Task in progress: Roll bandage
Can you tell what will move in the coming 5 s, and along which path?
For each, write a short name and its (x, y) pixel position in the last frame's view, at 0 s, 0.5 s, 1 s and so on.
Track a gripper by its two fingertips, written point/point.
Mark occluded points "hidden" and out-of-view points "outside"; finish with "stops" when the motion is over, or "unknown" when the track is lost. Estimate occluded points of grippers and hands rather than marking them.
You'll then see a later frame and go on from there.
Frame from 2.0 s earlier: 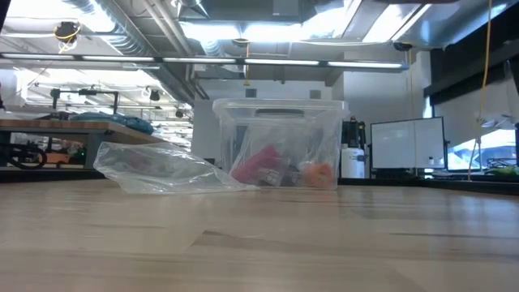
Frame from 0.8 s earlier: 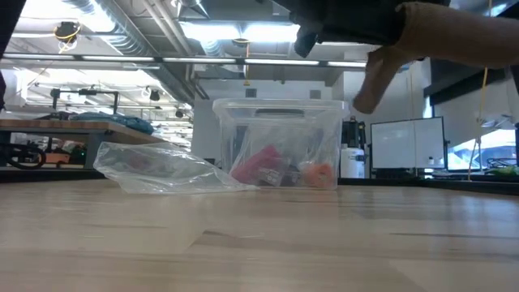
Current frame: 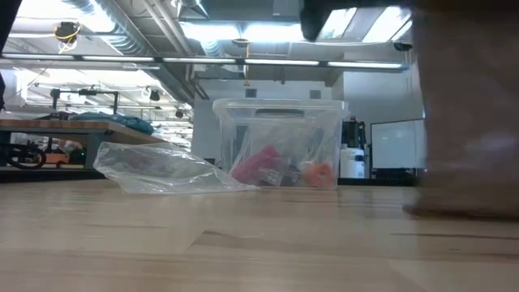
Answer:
tan elastic bandage: (472, 81) (454, 61) (442, 65) (457, 51) (470, 36) (484, 22) hidden hidden hidden (394, 2) (424, 53)
robot's left gripper: outside outside outside outside outside outside outside outside outside outside (389, 51)/(389, 51)
robot's right gripper: outside/(415, 27) outside/(442, 27) outside/(475, 43) (481, 14)/(442, 45) (442, 29)/(440, 31) (446, 16)/(445, 17) outside outside outside outside/(347, 5) (365, 43)/(367, 66)

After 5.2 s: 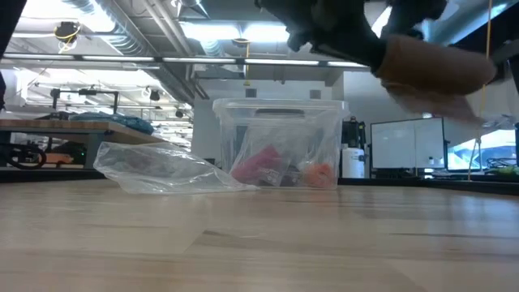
tan elastic bandage: (435, 73) (455, 43) (456, 37) (470, 32) hidden hidden hidden (485, 24) (488, 20) (493, 15) (496, 11)
robot's left gripper: (386, 59)/(386, 59) (394, 17)/(395, 17) (403, 4)/(403, 4) outside outside outside outside outside outside outside outside
robot's right gripper: (381, 41)/(377, 65) outside/(481, 35) outside/(478, 92) (495, 58)/(458, 87) (491, 31)/(484, 35) (483, 36)/(480, 37) outside outside/(508, 53) outside/(487, 23) outside (477, 7)/(476, 8)

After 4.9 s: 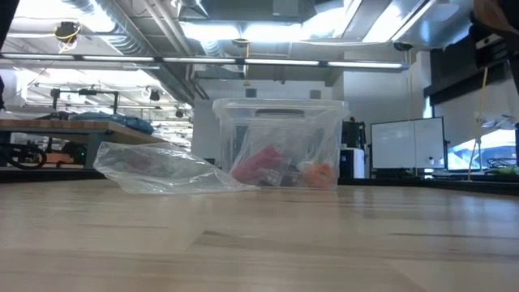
tan elastic bandage: (496, 11) hidden hidden hidden hidden (444, 5) (451, 7) (455, 9) (449, 12) (503, 3) hidden
robot's right gripper: (479, 4)/(478, 5) outside outside outside outside (506, 28)/(479, 43) outside/(477, 38) (507, 1)/(475, 26) (484, 5)/(482, 6) outside outside

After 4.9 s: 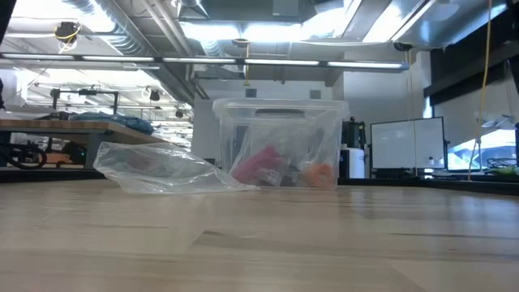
tan elastic bandage: hidden hidden hidden (456, 8) (443, 58) (469, 158) (474, 185) (469, 186) (464, 187) stops
robot's left gripper: outside outside outside outside (398, 21)/(398, 21) (421, 113)/(421, 113) (416, 176)/(416, 176) (415, 203)/(416, 203) (418, 201)/(420, 202) (422, 131)/(450, 121) (421, 162)/(445, 158)
robot's right gripper: outside outside outside outside (463, 36)/(441, 53) (473, 83)/(451, 96) (494, 86)/(464, 100) (488, 120)/(461, 123) (486, 135)/(461, 137) outside/(497, 125) outside

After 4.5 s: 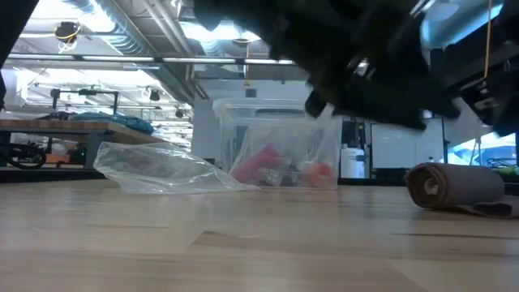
tan elastic bandage: (458, 188) (461, 189) (463, 189) (464, 189) (465, 189) (480, 191) (479, 188) (472, 192) stops
robot's left gripper: (422, 131)/(450, 121) (421, 162)/(445, 158) (419, 167)/(442, 163) (419, 167)/(443, 162) (420, 166)/(443, 161) (420, 166)/(443, 161) (426, 151)/(449, 146) (468, 119)/(504, 104) (458, 186)/(493, 174) (454, 202)/(487, 195) (460, 208)/(469, 208)
robot's right gripper: outside/(497, 125) outside outside outside outside outside outside outside outside outside outside

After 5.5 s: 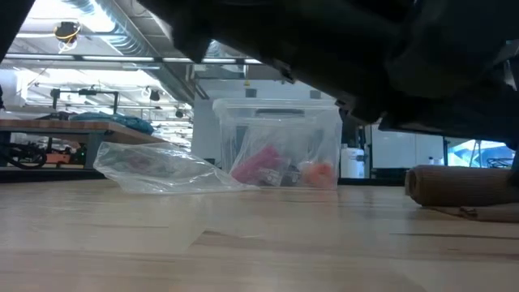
robot's left gripper: outside (473, 172)/(496, 169) (455, 208)/(489, 208) (483, 207)/(497, 208) outside outside (446, 142)/(469, 141) (440, 170)/(462, 170) (440, 169)/(462, 169) (434, 173)/(456, 172) (434, 174)/(456, 172)

